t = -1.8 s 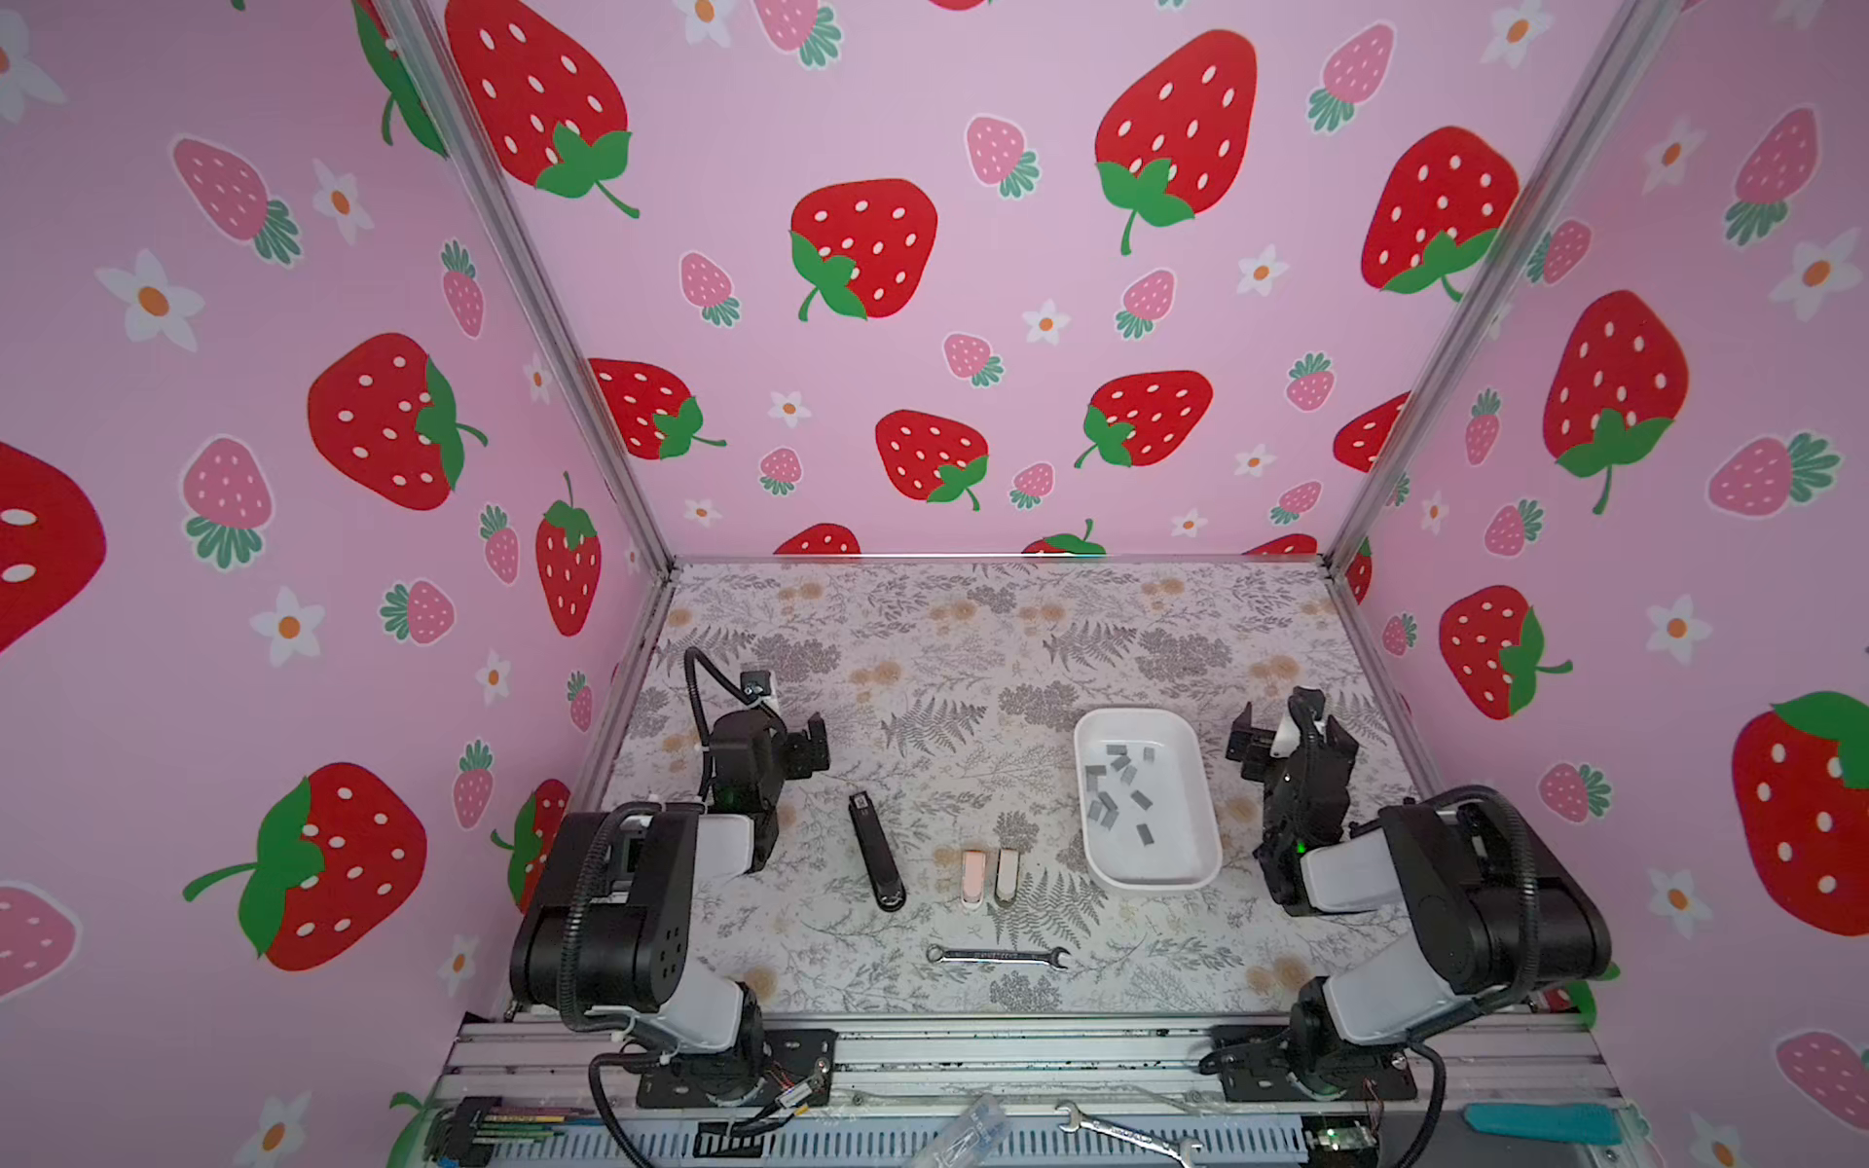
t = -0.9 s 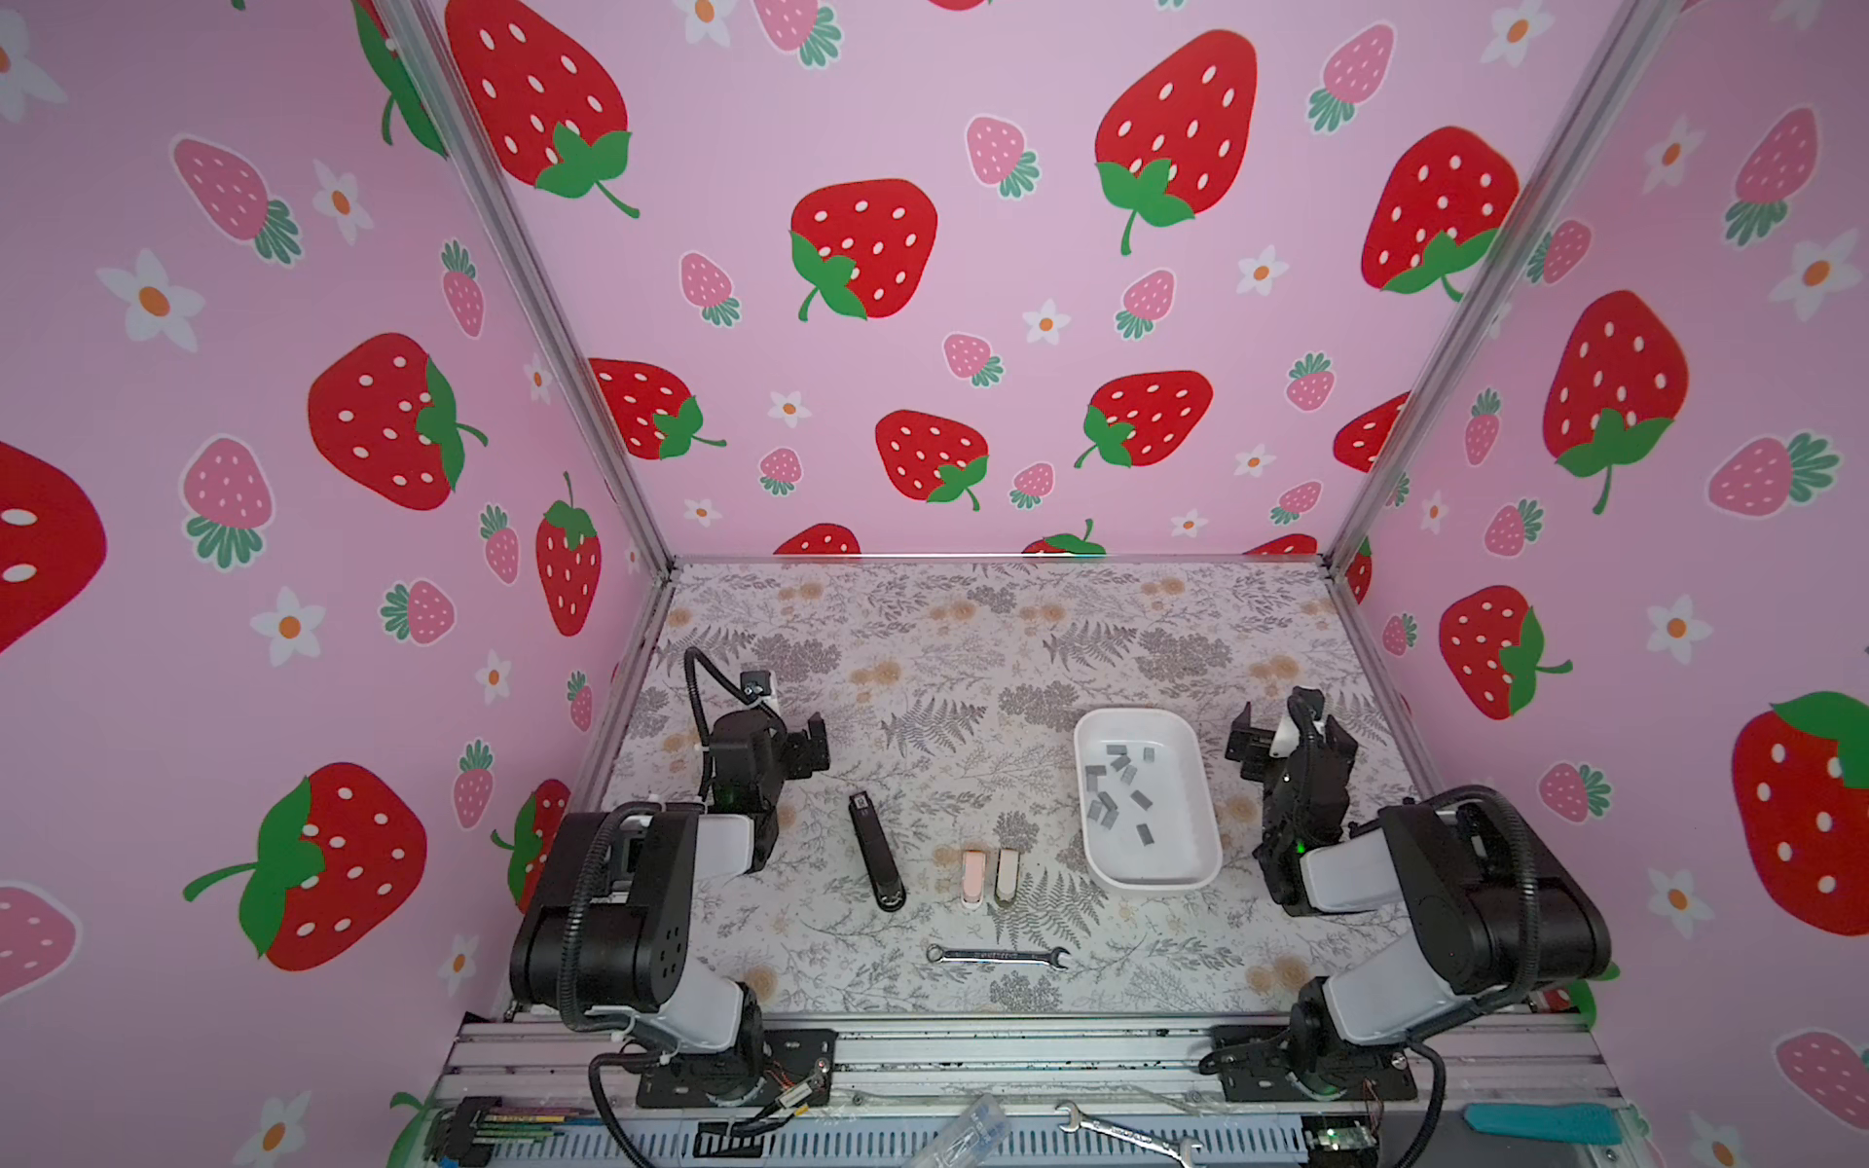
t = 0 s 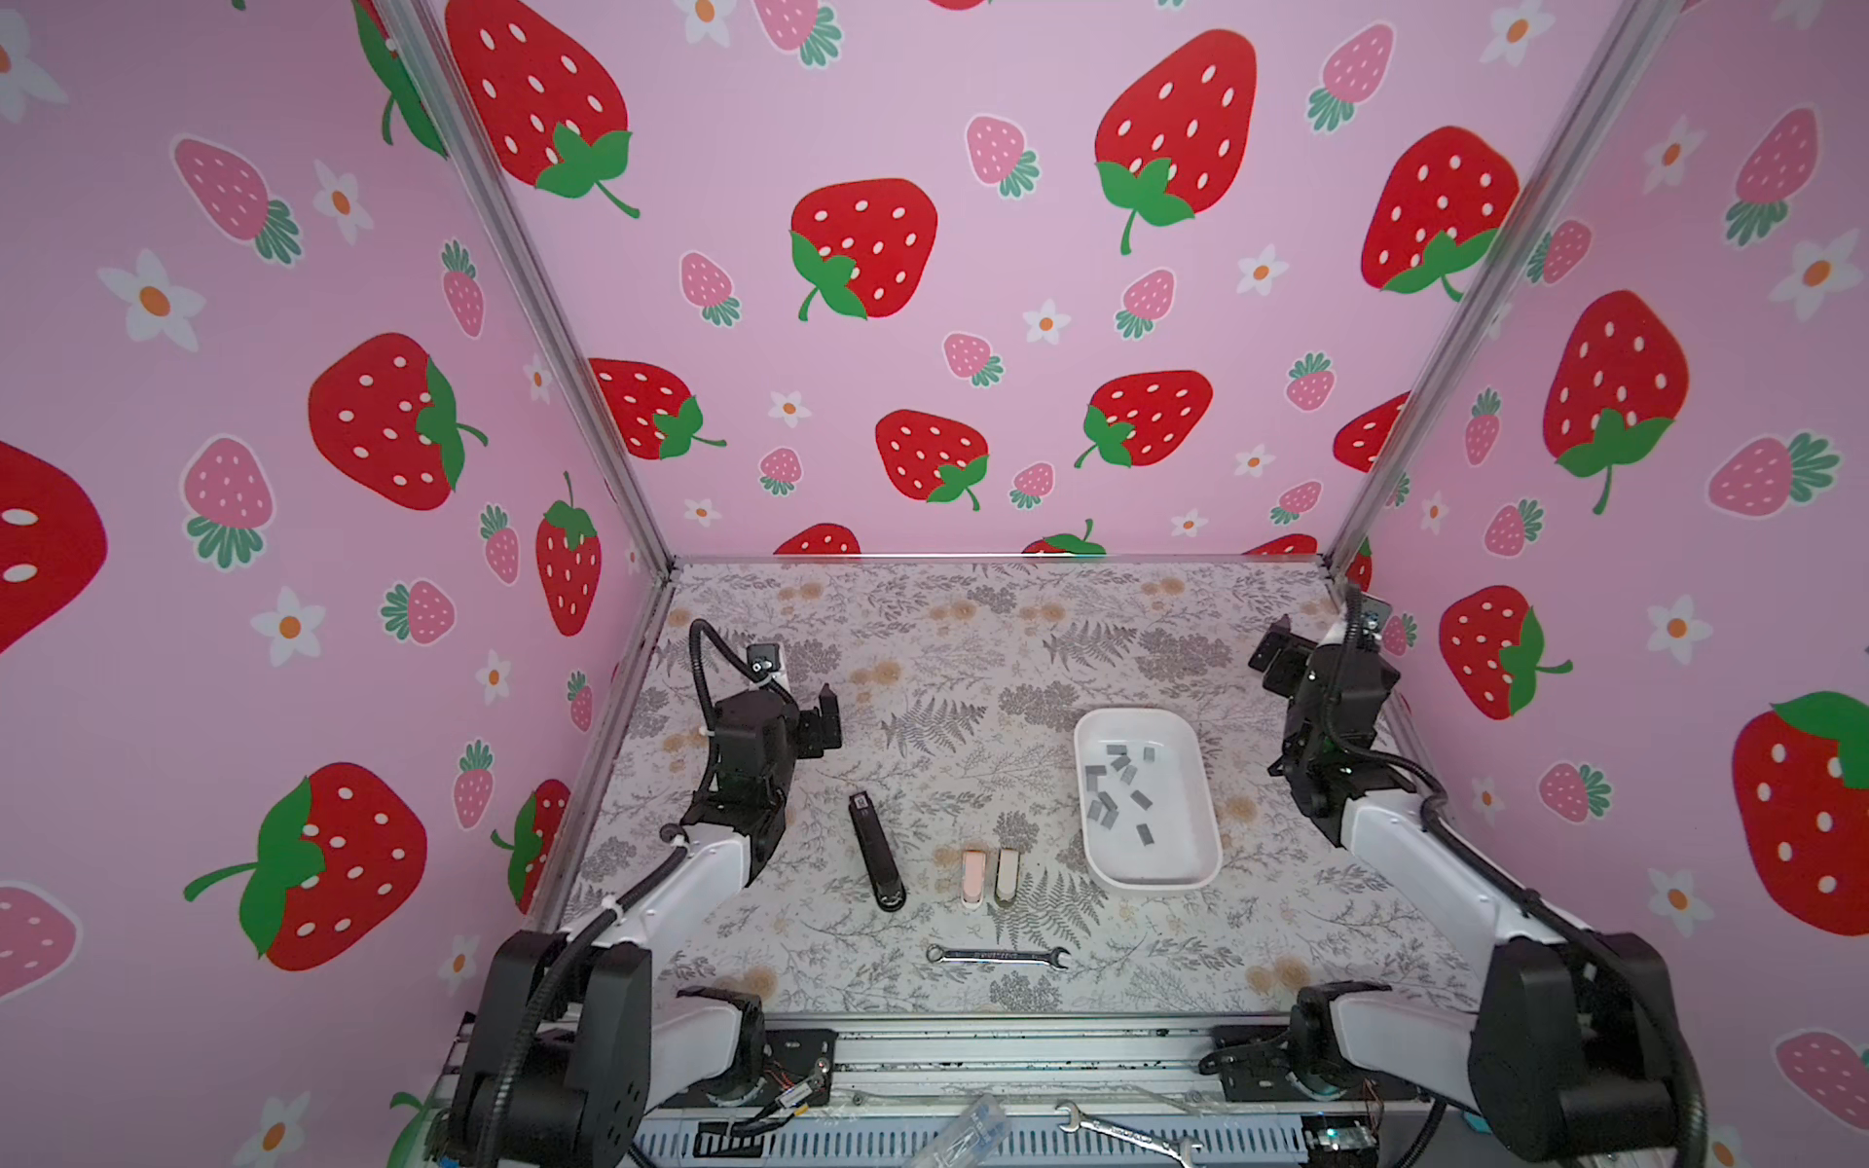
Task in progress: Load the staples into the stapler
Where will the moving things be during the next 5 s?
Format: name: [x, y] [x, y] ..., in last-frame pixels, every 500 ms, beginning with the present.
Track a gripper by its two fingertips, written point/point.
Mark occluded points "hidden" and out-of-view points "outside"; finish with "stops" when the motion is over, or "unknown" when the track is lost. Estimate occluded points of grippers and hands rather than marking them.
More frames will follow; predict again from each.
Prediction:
robot's left gripper: [754, 692]/[826, 689] [760, 708]/[831, 698] [767, 667]/[833, 653] [796, 572]/[866, 586] [935, 677]/[948, 744] [1011, 833]/[977, 868] [1019, 882]/[985, 900] [1016, 884]/[989, 896] [1022, 872]/[1000, 881] [1024, 883]/[1000, 893] [1024, 891]/[1009, 898]
robot's right gripper: [1287, 619]/[1359, 653] [1265, 733]/[1329, 768] [1245, 723]/[1310, 752] stops

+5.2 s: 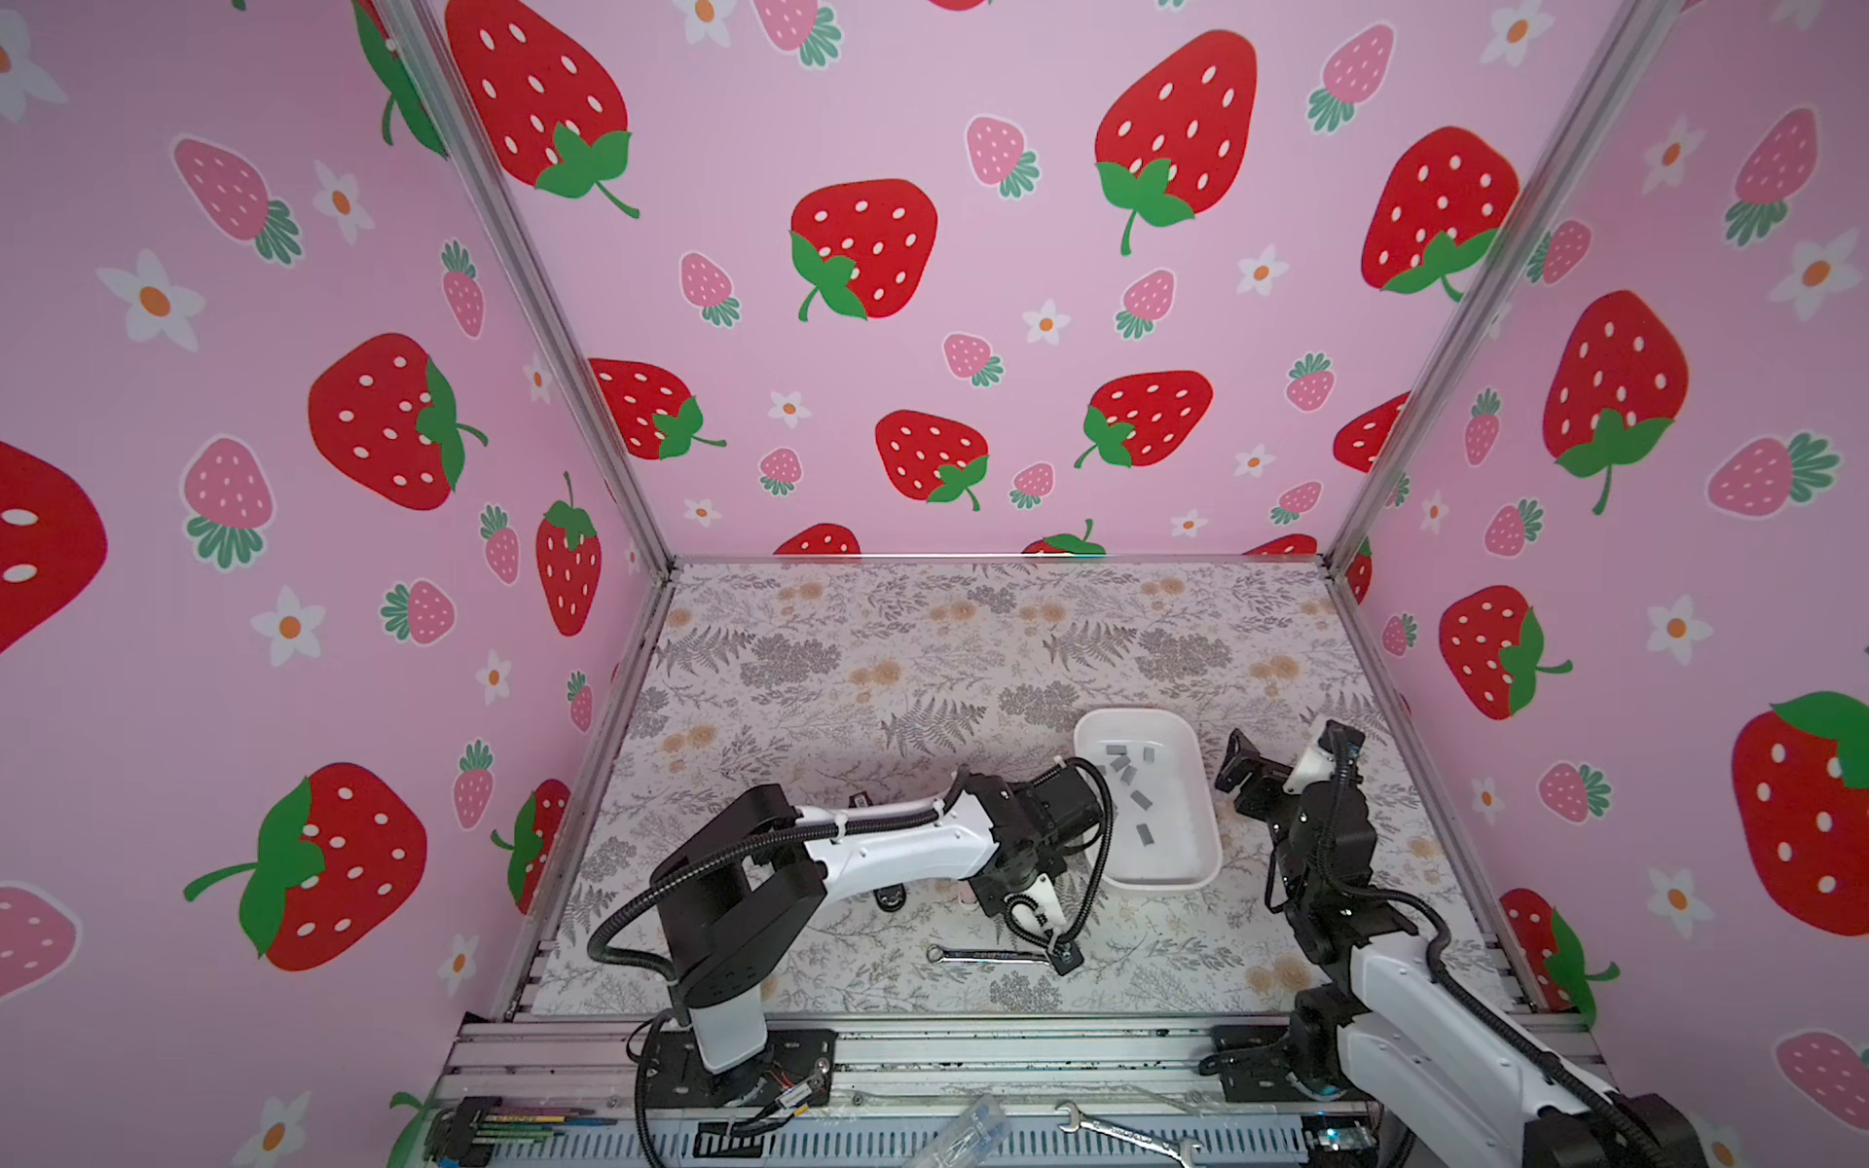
small beige stapler: hidden hidden hidden [962, 800] [972, 792] [956, 808] [971, 831] [988, 841] [1005, 841] stops
robot's left gripper: [1034, 883]/[1020, 892] [1065, 757]/[1064, 776] [976, 783]/[988, 797] [970, 789]/[981, 800] [980, 781]/[990, 794] [956, 797]/[968, 809] [974, 825]/[984, 839] [994, 837]/[1003, 853] stops
robot's right gripper: [1236, 732]/[1300, 759] [1240, 727]/[1304, 754] [1228, 731]/[1288, 751] [1111, 742]/[1171, 738] [1086, 768]/[1138, 755] [1042, 808]/[1083, 789] [1035, 805]/[1072, 790] [1020, 815]/[1052, 802] [1020, 826]/[1045, 817] stops

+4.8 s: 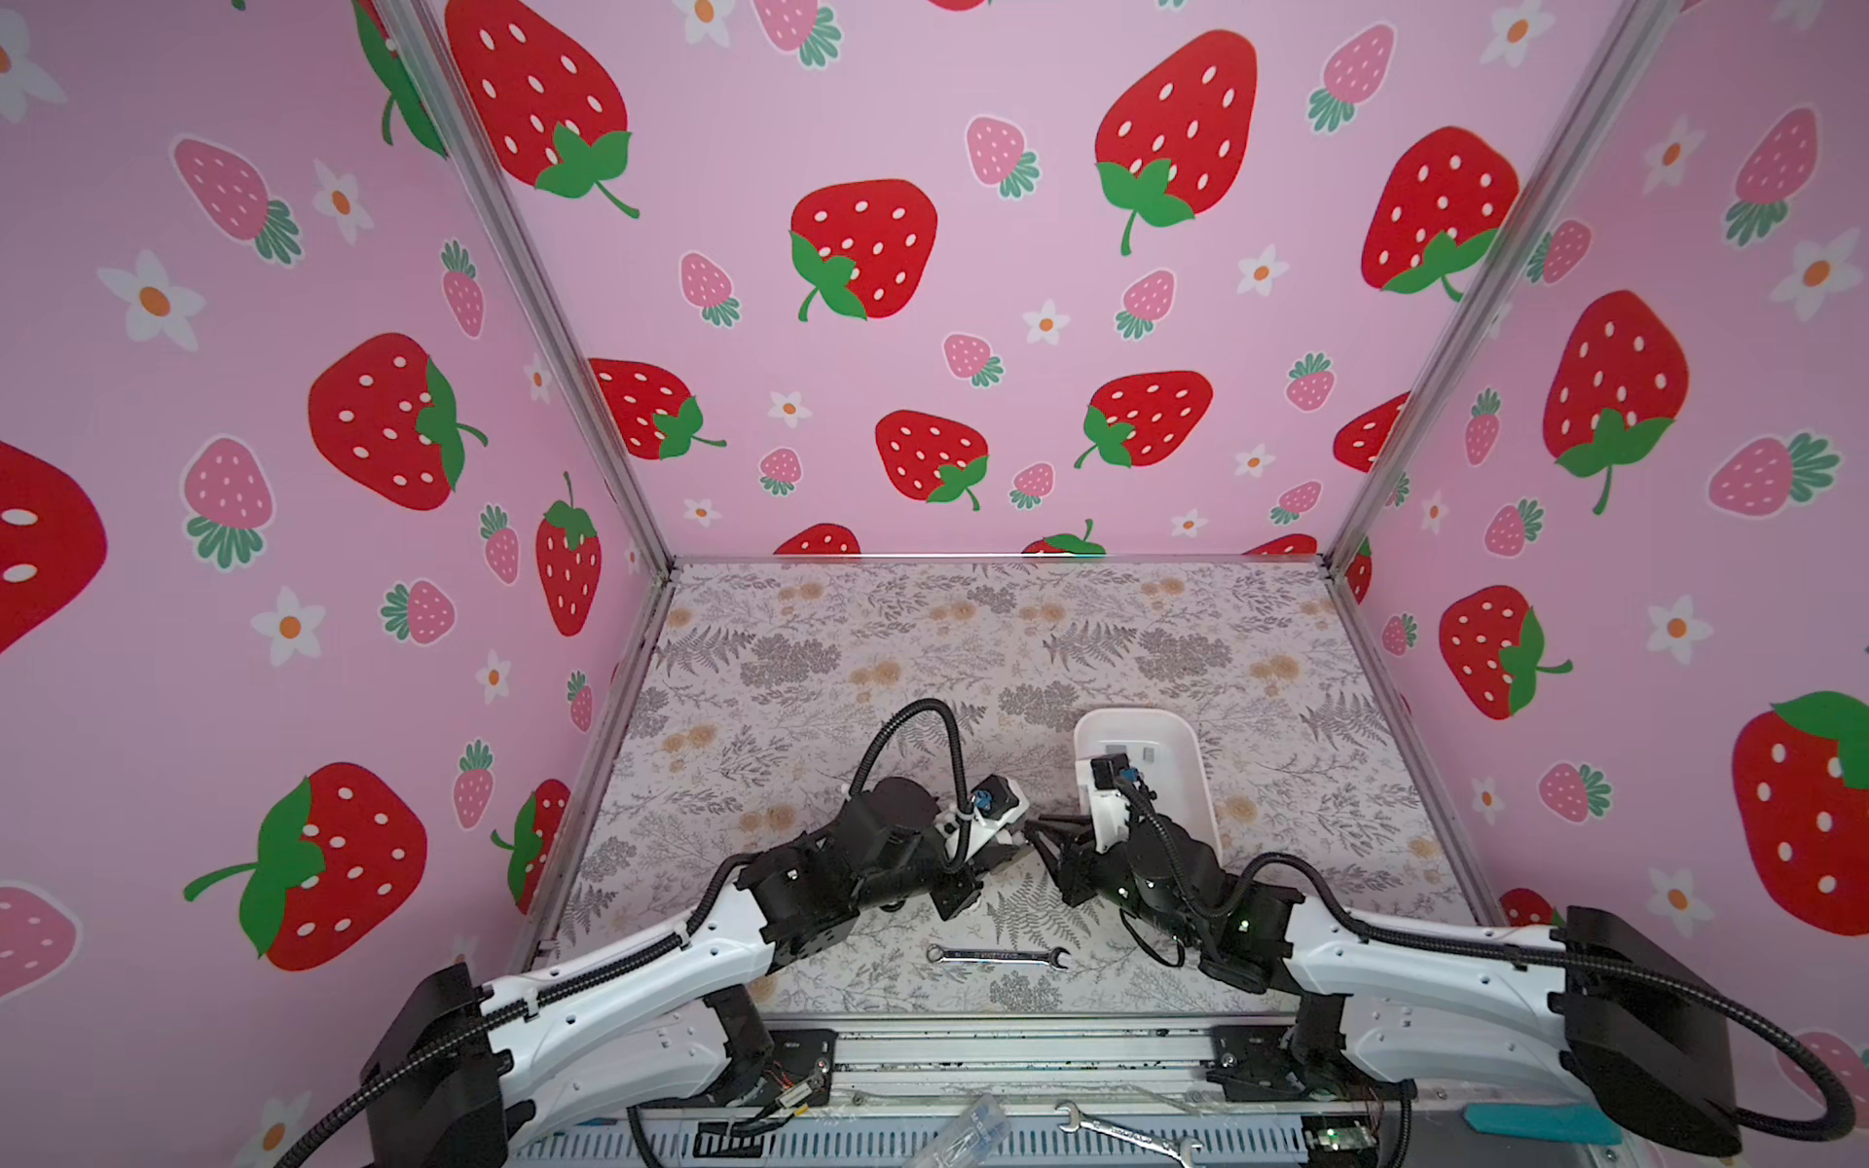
small beige stapler: [1008, 841] [1001, 845] [996, 849] [998, 860] [999, 868] [999, 872] [997, 875] [994, 885] [993, 897] [993, 909] [993, 920]
robot's left gripper: [1007, 831]/[1016, 848] [1007, 831]/[1016, 848] [1006, 826]/[1015, 844] [1004, 833]/[1012, 851] [1005, 847]/[1013, 866] [1008, 854]/[1015, 873] [1008, 853]/[1014, 873] [1006, 858]/[1012, 879] [1003, 875]/[1007, 896] [1007, 885]/[1010, 908] [1011, 893]/[1013, 916]
robot's right gripper: [1024, 830]/[1036, 826] [1029, 831]/[1036, 829] [1029, 839]/[1039, 836] [1055, 811]/[1076, 804] [1026, 854]/[1038, 840] [1010, 876]/[1018, 862] [1001, 882]/[1009, 867] [1039, 888]/[1055, 850] [1010, 926]/[1021, 872] [989, 935]/[992, 892] [989, 942]/[989, 906]

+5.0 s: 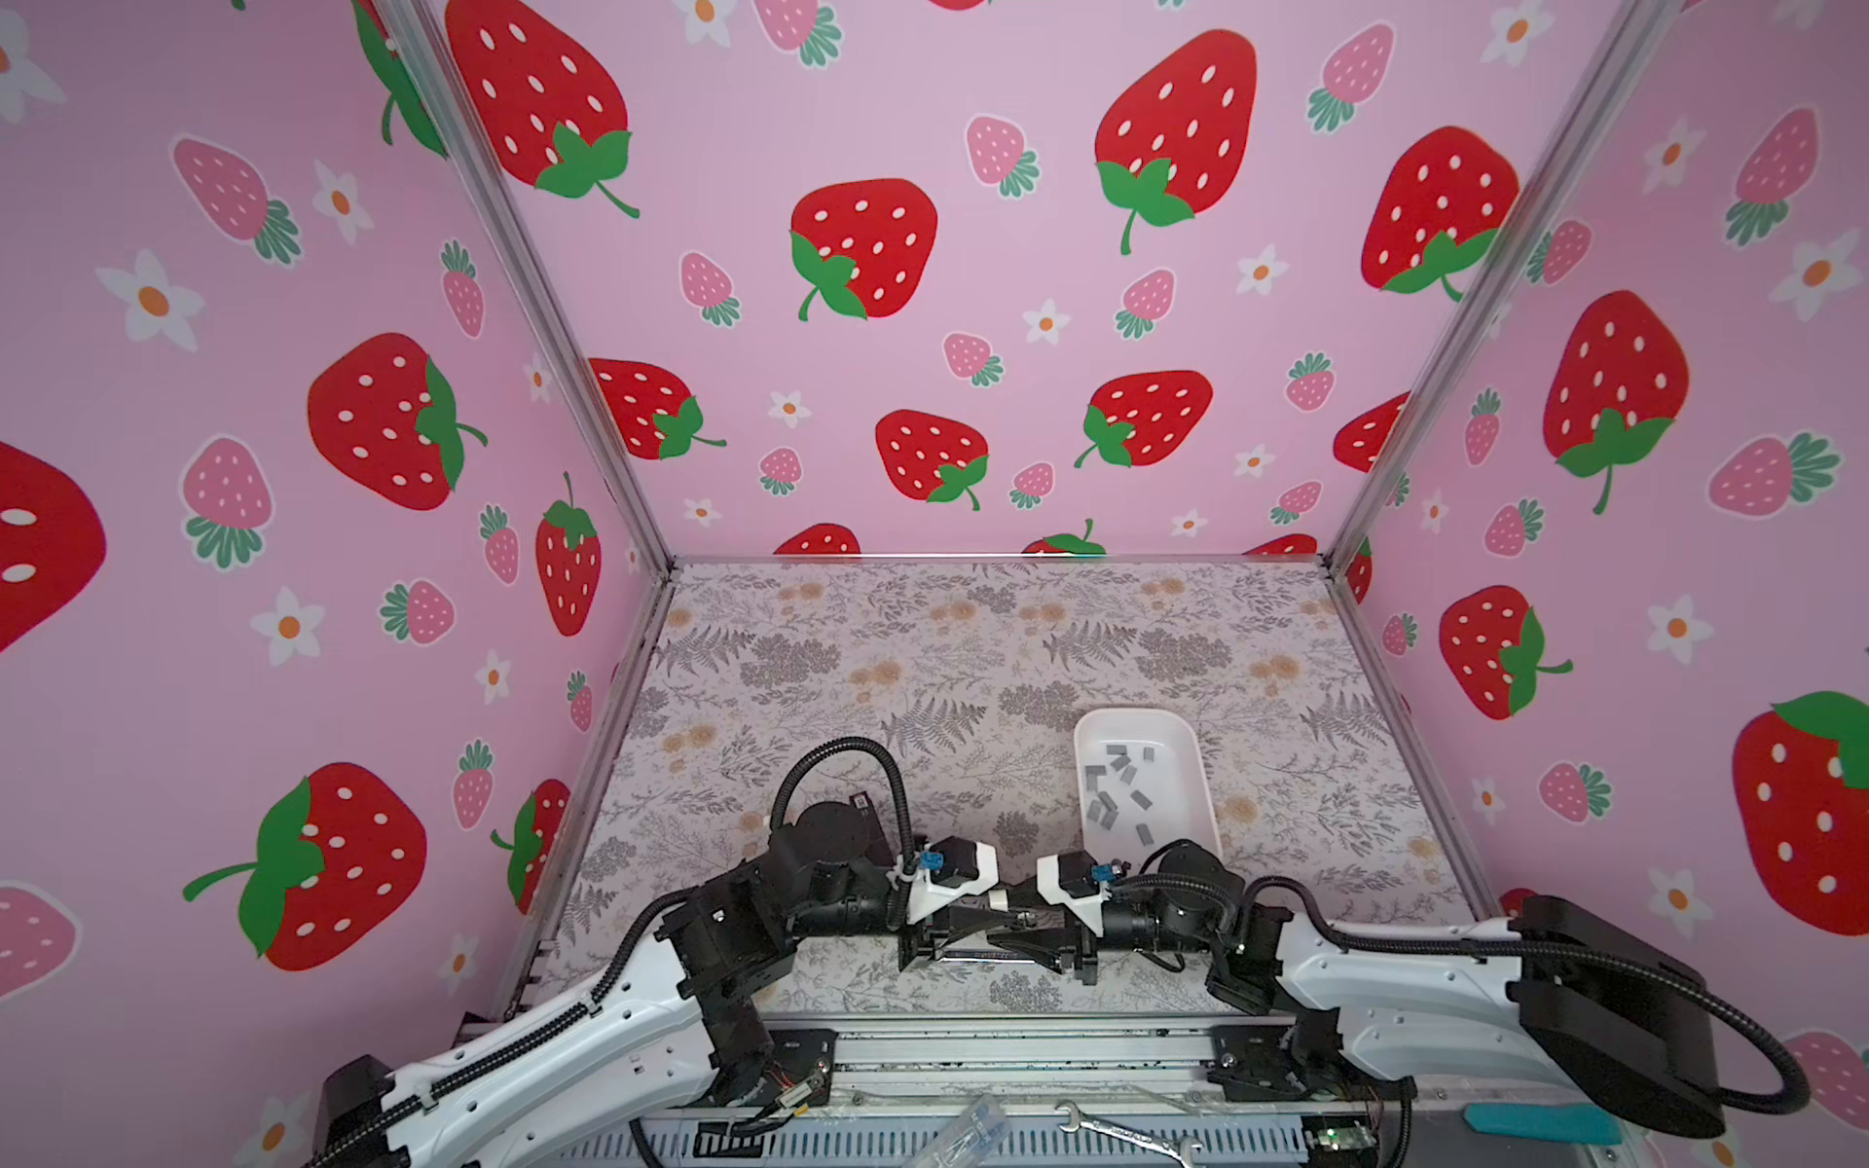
small beige stapler: [993, 920] [999, 902] [1005, 885] [1010, 867] hidden hidden hidden [1028, 823] stops
robot's left gripper: [1011, 893]/[1013, 916] [992, 842]/[1007, 914] [825, 776]/[898, 796] [770, 831]/[847, 829] [772, 838]/[851, 837] [770, 835]/[847, 831] [772, 835]/[850, 832] [772, 834]/[850, 832] [781, 812]/[856, 822] [786, 745]/[872, 772] [878, 632]/[939, 701]
robot's right gripper: [989, 942]/[989, 906] [988, 914]/[991, 891] [994, 836]/[1008, 825] [998, 843]/[1015, 838] [1016, 841]/[1034, 838] [1028, 835]/[1046, 832] [1018, 829]/[1035, 825] [1006, 818]/[1037, 811] [1038, 779]/[1085, 766] [1139, 741]/[1195, 736] [1162, 755]/[1221, 754]

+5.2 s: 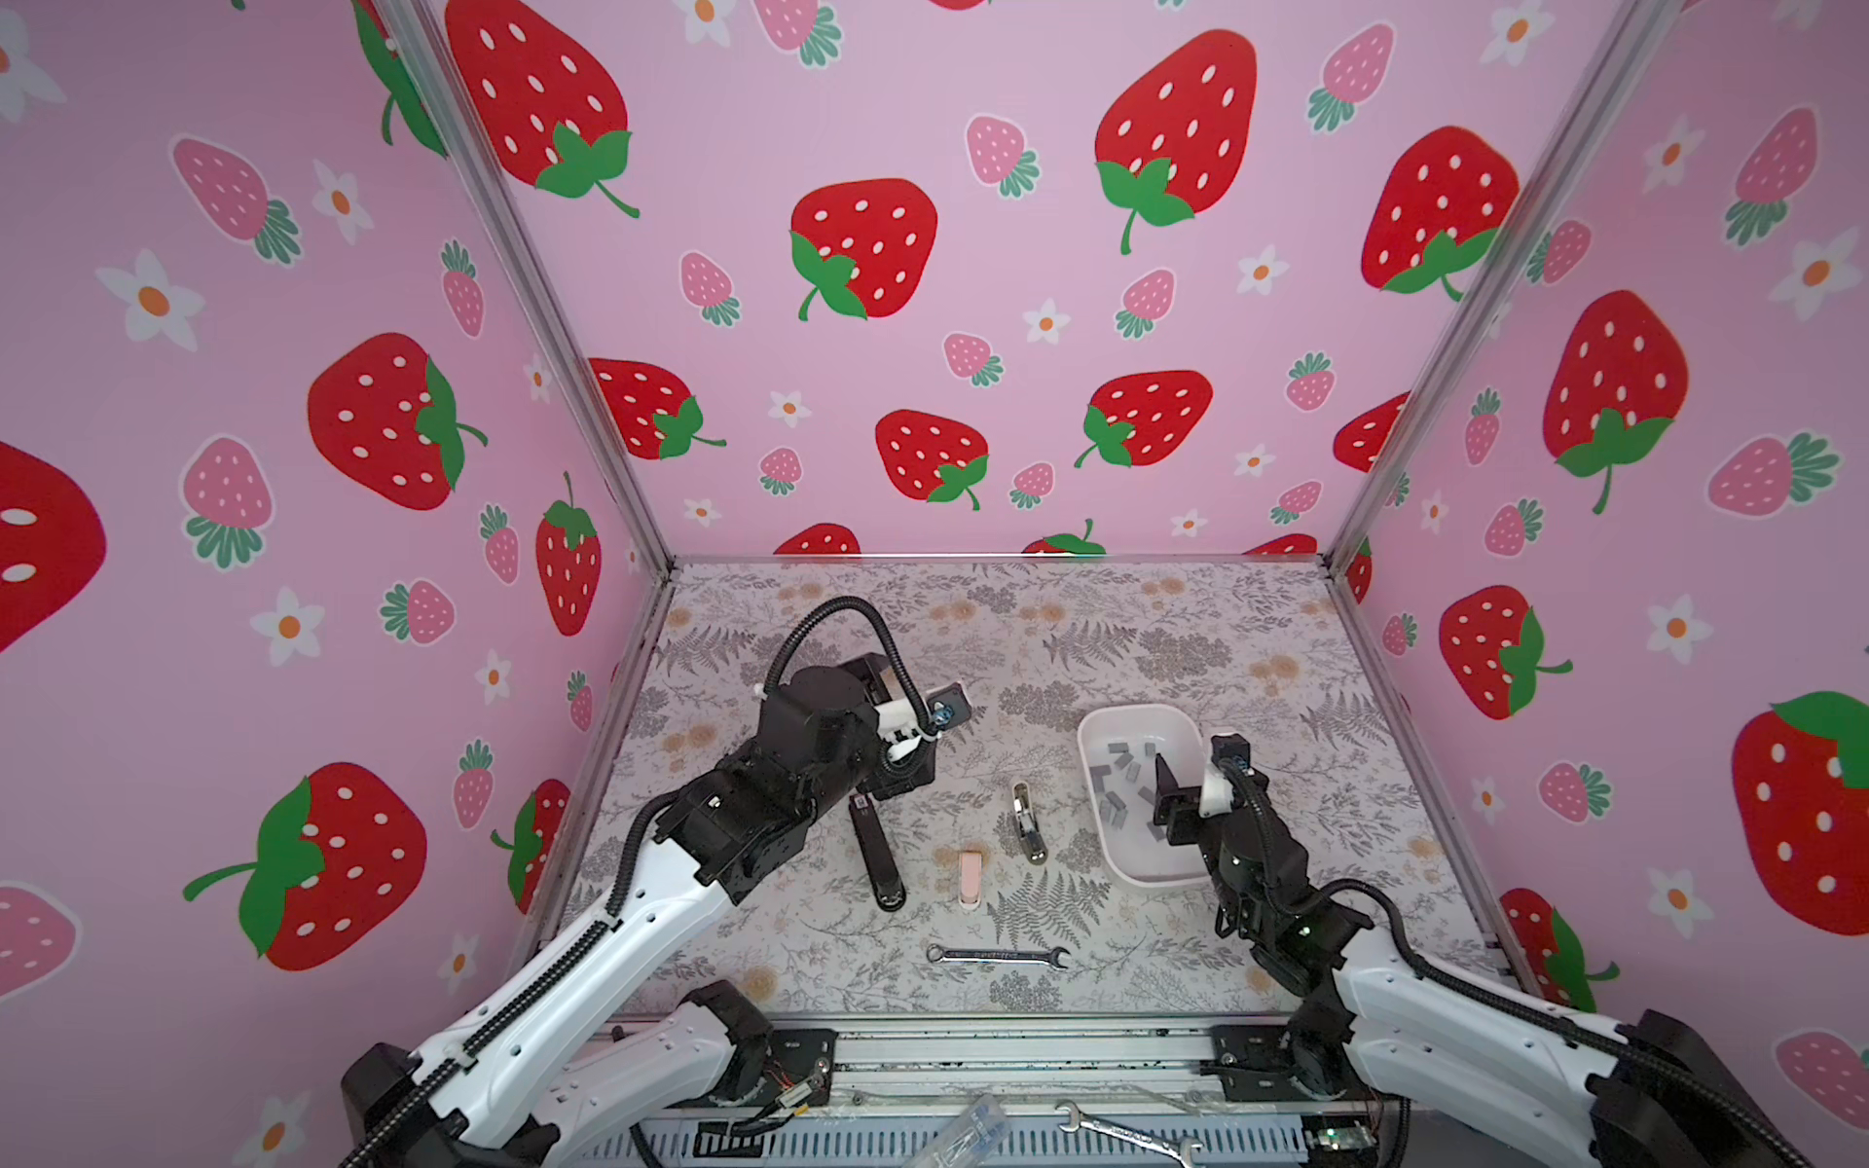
robot's left gripper: [898, 661]/[932, 735] [952, 773]/[934, 839] [990, 848]/[951, 888] [998, 873]/[957, 906] [991, 881]/[960, 903] [985, 885]/[967, 898] [990, 882]/[961, 903] [983, 881]/[970, 891] [1023, 828]/[1013, 842] [1047, 741]/[1050, 760] [1055, 757]/[1058, 777]
robot's right gripper: [1160, 756]/[1218, 754] [1157, 759]/[1216, 756] [1153, 762]/[1212, 758] [1149, 760]/[1208, 756] [1147, 761]/[1206, 757] [1146, 762]/[1206, 757] [1144, 760]/[1204, 755] [1143, 761]/[1203, 755] [1143, 759]/[1200, 754] [1098, 776]/[1133, 771] [1085, 789]/[1115, 783]

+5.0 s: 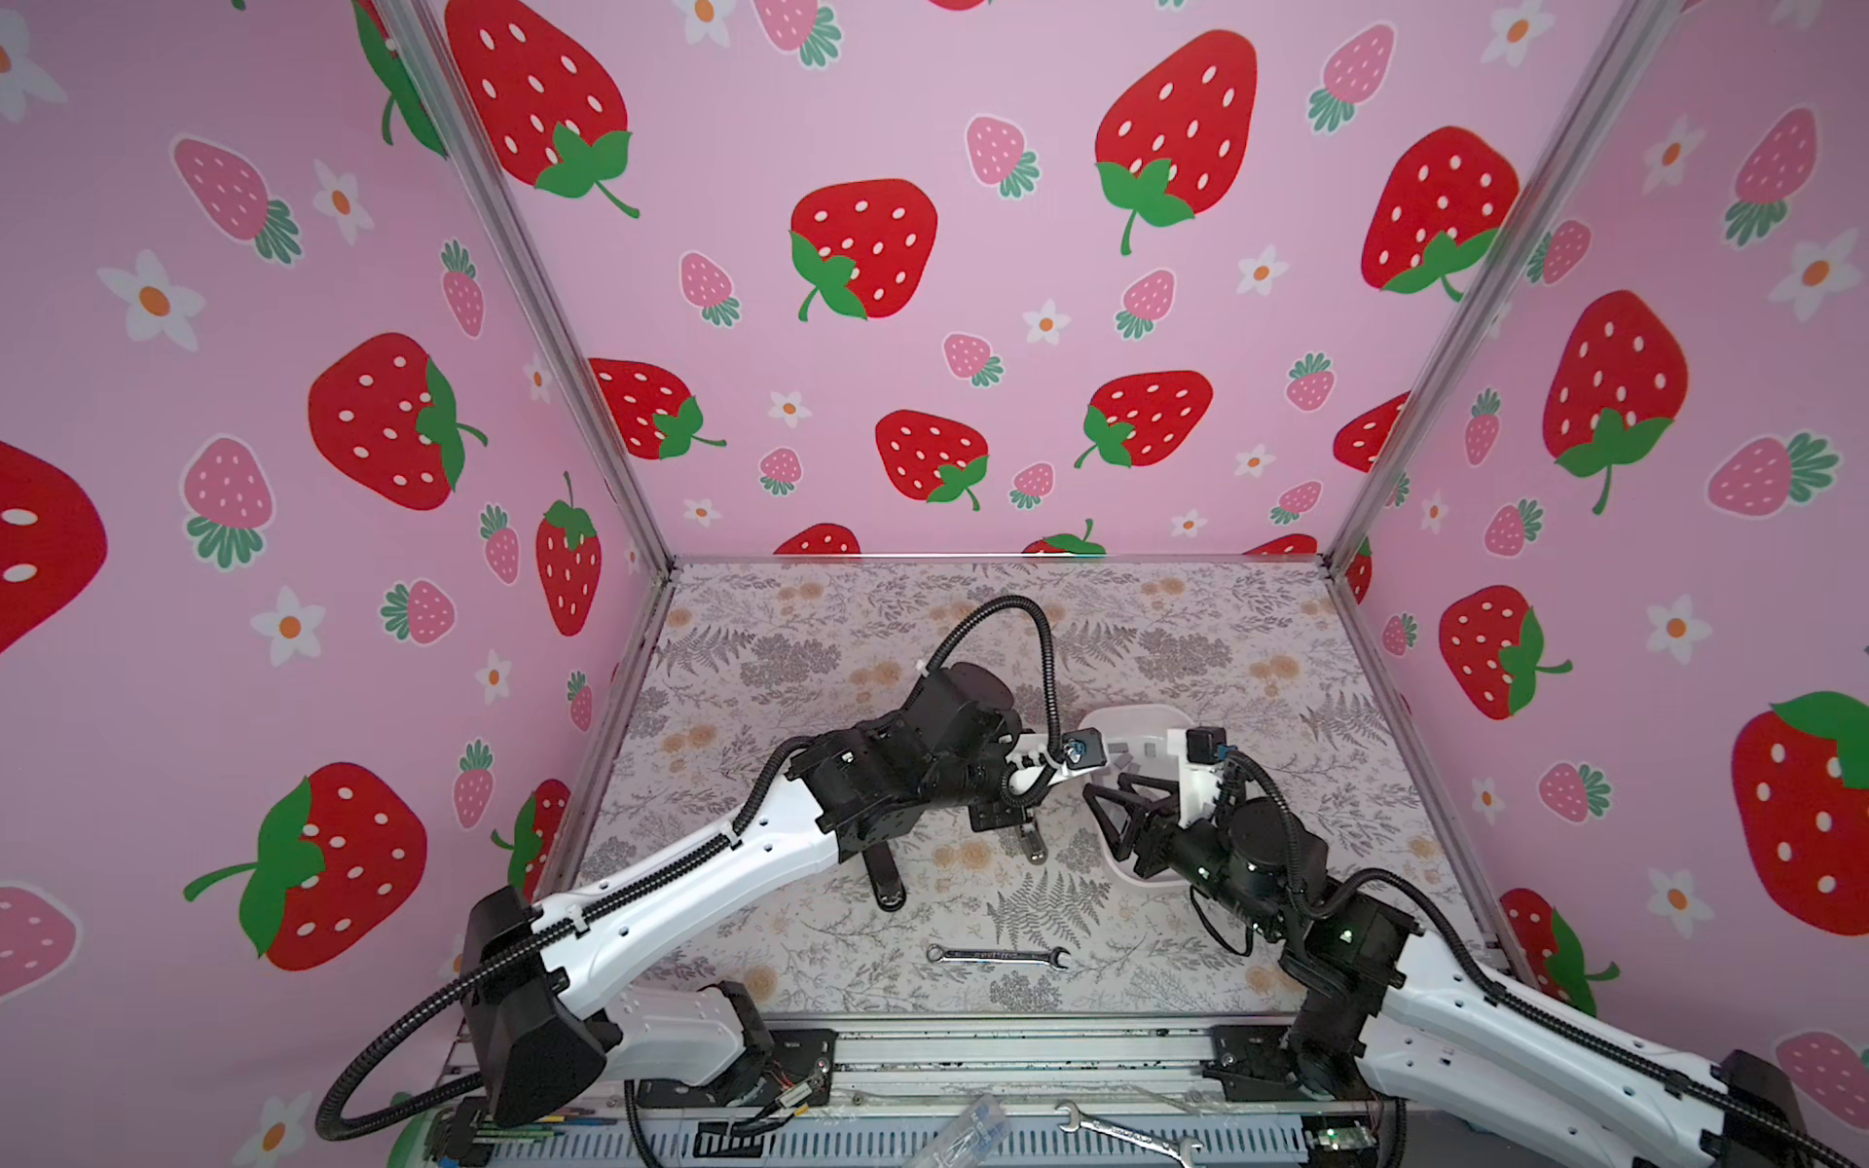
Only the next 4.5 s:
robot's left gripper: [1055, 757]/[1058, 777] [1055, 772]/[1056, 793] [1059, 781]/[1060, 802] [1058, 782]/[1059, 802] [1057, 783]/[1058, 803] [1057, 787]/[1057, 807] [1066, 791]/[1065, 812] [1064, 786]/[1063, 807] [1071, 802]/[1070, 824] [1073, 826]/[1068, 848]
robot's right gripper: [1085, 789]/[1115, 783] [1068, 794]/[1095, 783] [1063, 785]/[1087, 774] [1064, 780]/[1079, 773] [1063, 780]/[1070, 777] [1069, 780]/[1072, 779] [1067, 792]/[1079, 788] [1106, 798]/[1141, 773] [1066, 882]/[1087, 823] [1052, 915]/[1067, 848]

